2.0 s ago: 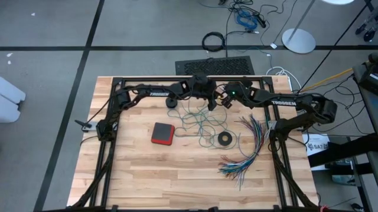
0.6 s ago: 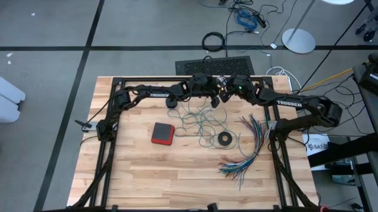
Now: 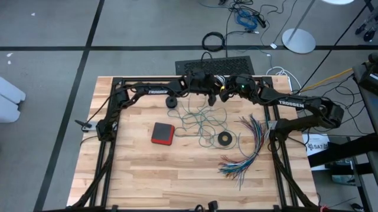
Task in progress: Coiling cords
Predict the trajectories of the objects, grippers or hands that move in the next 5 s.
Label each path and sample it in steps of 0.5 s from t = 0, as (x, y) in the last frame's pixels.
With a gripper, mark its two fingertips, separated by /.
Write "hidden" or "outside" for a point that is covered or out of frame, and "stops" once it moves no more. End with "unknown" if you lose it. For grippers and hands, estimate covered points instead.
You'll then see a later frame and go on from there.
black spool of white wire: (220, 81) (218, 81) (216, 83) (217, 85) (217, 85) (217, 86) (217, 87) (218, 90) stops
robot's left gripper: (223, 88)/(224, 90) (218, 84)/(219, 86) (218, 85)/(218, 87) (218, 87)/(219, 89) (219, 88)/(219, 91) (218, 88)/(219, 91) (219, 89)/(219, 92) (219, 95)/(219, 97) (218, 100)/(218, 103) (219, 99)/(219, 102) (221, 98)/(222, 100)
robot's right gripper: (222, 82)/(222, 82) (221, 81)/(221, 81) (218, 84)/(218, 84) (217, 86)/(217, 86) (217, 87)/(217, 87) (217, 89)/(217, 89) (216, 90)/(216, 90) stops

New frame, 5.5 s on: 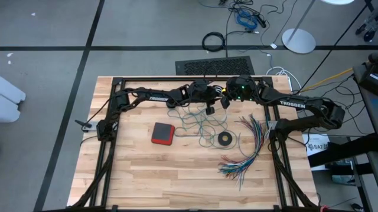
black spool of white wire: (217, 91) (219, 89) (221, 87) (223, 85) (223, 84) (223, 83) (223, 83) (223, 84) (223, 84) (222, 85) (223, 88)
robot's left gripper: (220, 97)/(221, 100) (220, 93)/(221, 100) (221, 94)/(221, 101) (221, 103)/(219, 109) (224, 113)/(222, 118) (225, 111)/(225, 117) (223, 110)/(221, 115) (223, 110)/(222, 116) (225, 107)/(224, 114) (224, 107)/(224, 111) (219, 95)/(219, 95)
robot's right gripper: (218, 92)/(218, 92) (220, 88)/(220, 88) (222, 86)/(222, 86) (223, 86)/(223, 86) (223, 84)/(223, 84) (223, 84)/(223, 84) (223, 85)/(223, 85) (223, 85)/(223, 85) (222, 84)/(222, 84) (222, 85)/(222, 85) (223, 88)/(223, 88)

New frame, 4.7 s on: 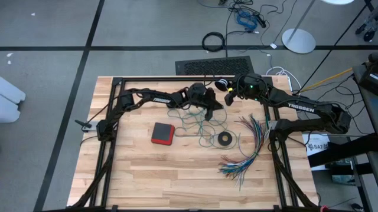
black spool of white wire: (222, 85) (223, 90) (225, 97) (228, 96) hidden hidden hidden hidden hidden hidden hidden
robot's left gripper: (223, 106)/(223, 107) (218, 93)/(218, 93) (217, 91)/(217, 91) (217, 89)/(217, 89) (218, 86)/(218, 86) (217, 90)/(217, 90) (223, 92)/(223, 92) (223, 92)/(223, 92) (221, 96)/(221, 96) stops
robot's right gripper: (222, 85)/(222, 85) (223, 91)/(223, 91) (226, 98)/(226, 98) (232, 98)/(232, 98) (232, 93)/(232, 93) (230, 90)/(230, 90) (231, 91)/(231, 91) (233, 90)/(233, 90) (230, 92)/(230, 91) (228, 97)/(228, 95) (224, 102)/(224, 100)

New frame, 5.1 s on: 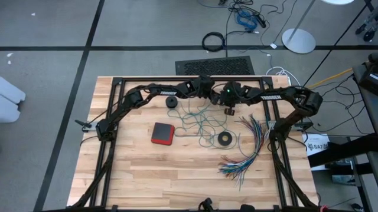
robot's left gripper: (218, 96)/(218, 96) (217, 98)/(218, 99) (216, 100)/(217, 102) (216, 100)/(217, 102) (215, 102)/(217, 105) (215, 99)/(216, 105) (211, 105)/(212, 111) (207, 98)/(207, 104) (185, 93)/(186, 98) (174, 84)/(176, 90) (169, 97)/(171, 102)
robot's right gripper: (223, 102)/(223, 99) (218, 98)/(219, 95) (218, 99)/(219, 96) (217, 100)/(218, 98) (219, 106)/(220, 103) (220, 111)/(221, 108) (221, 105)/(222, 102) (229, 96)/(231, 93) (233, 93)/(235, 90) (231, 88)/(233, 85) (216, 98)/(217, 95)

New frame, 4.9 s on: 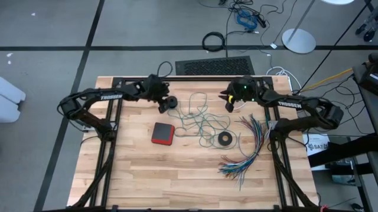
robot's left gripper: (168, 96)/(171, 102) (173, 94)/(176, 100) (175, 100)/(174, 107) (175, 106)/(172, 114) (178, 113)/(174, 120) (181, 112)/(180, 119) (167, 106)/(167, 114) (161, 106)/(162, 114) (163, 100)/(166, 106) (162, 97)/(167, 100) (166, 100)/(170, 101)
robot's right gripper: (219, 96)/(220, 93) (208, 106)/(208, 103) (199, 115)/(198, 111) (188, 114)/(188, 110) (181, 118)/(181, 115) (197, 126)/(196, 123) (207, 127)/(207, 124) (193, 131)/(192, 127) (186, 114)/(186, 110) (186, 105)/(186, 101) (185, 105)/(186, 101)

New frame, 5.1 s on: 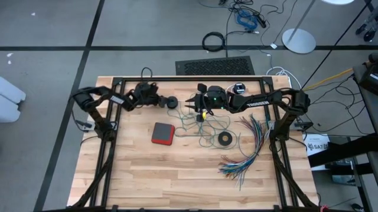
black spool of green wire: (172, 102) (173, 105) (173, 107) (174, 108) (171, 104) (168, 97) (164, 90) (168, 92) (175, 95) (169, 88) (171, 101)
robot's left gripper: (168, 99)/(171, 100) (172, 99)/(174, 100) (173, 102)/(174, 103) (172, 103)/(174, 105) (177, 106)/(177, 107) (173, 106)/(173, 106) (166, 91)/(166, 91) (169, 96)/(169, 96) (175, 98)/(175, 98) (169, 92)/(169, 92) (170, 109)/(170, 109)

